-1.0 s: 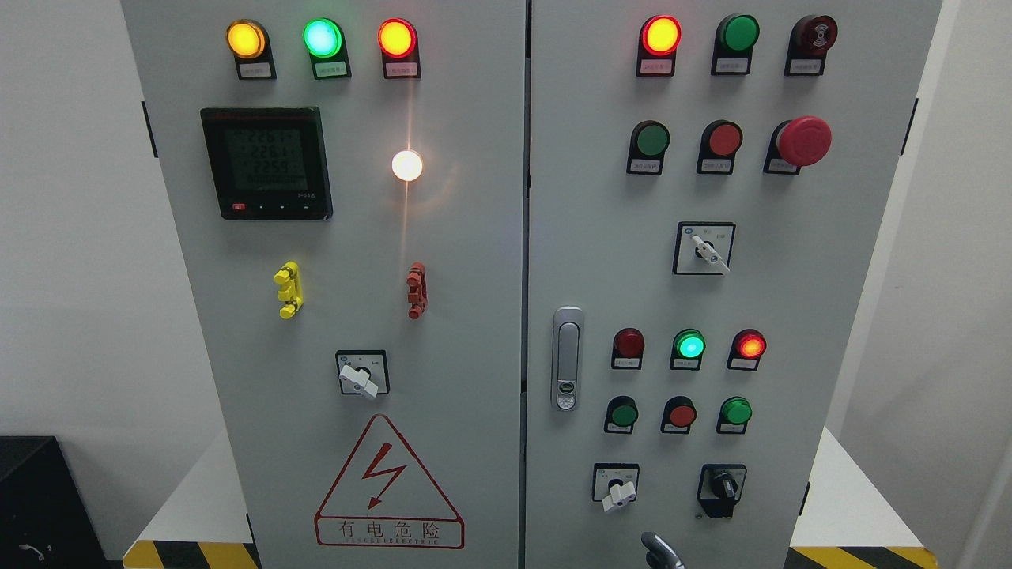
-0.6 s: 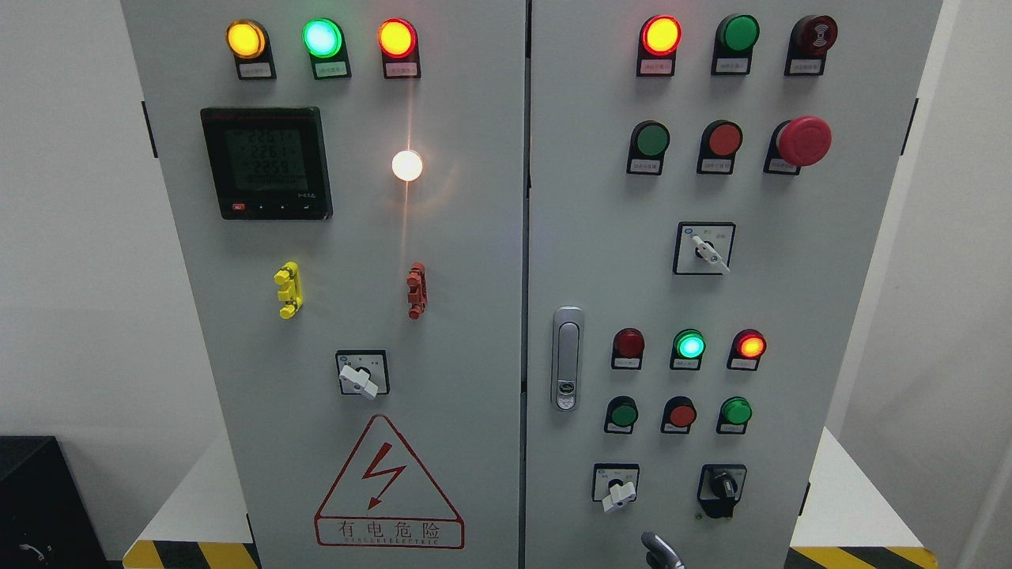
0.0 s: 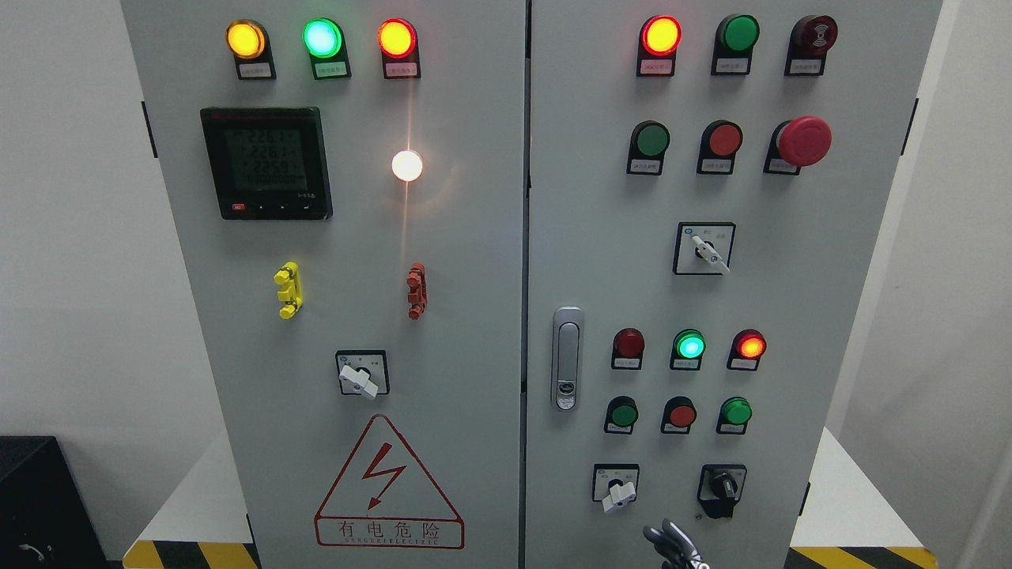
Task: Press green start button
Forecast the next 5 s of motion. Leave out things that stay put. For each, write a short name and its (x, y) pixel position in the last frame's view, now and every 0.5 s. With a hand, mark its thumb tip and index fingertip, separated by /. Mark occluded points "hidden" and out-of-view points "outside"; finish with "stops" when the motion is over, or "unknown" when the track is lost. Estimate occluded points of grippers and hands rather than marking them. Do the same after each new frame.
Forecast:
five-fingered robot hand: (632, 567)/(666, 523) (626, 567)/(672, 517) (613, 567)/(647, 501) (608, 567)/(635, 486) (603, 557)/(631, 468) (600, 537)/(632, 448) (601, 522)/(634, 436) (598, 511)/(631, 427) (595, 506)/(626, 422) (593, 503)/(621, 417) (591, 501)/(620, 416)

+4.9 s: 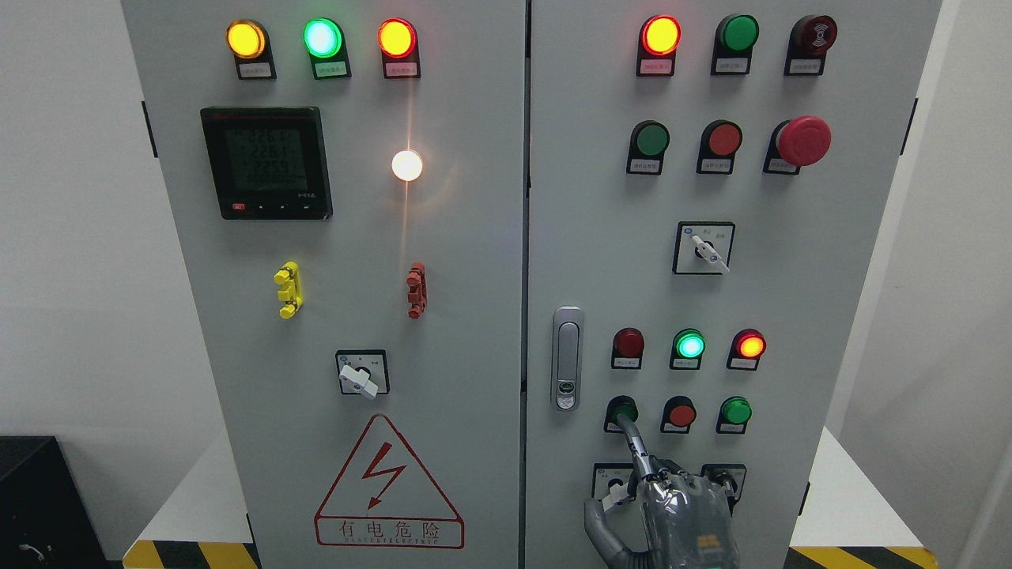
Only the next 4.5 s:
five-fingered robot hand: (591, 501)/(620, 416) (591, 501)/(620, 416) (592, 500)/(620, 416) (594, 500)/(620, 416) (596, 505)/(622, 423) (595, 521)/(619, 440) (578, 545)/(613, 453) (566, 561)/(611, 451) (593, 565)/(622, 439) (625, 547)/(632, 438)

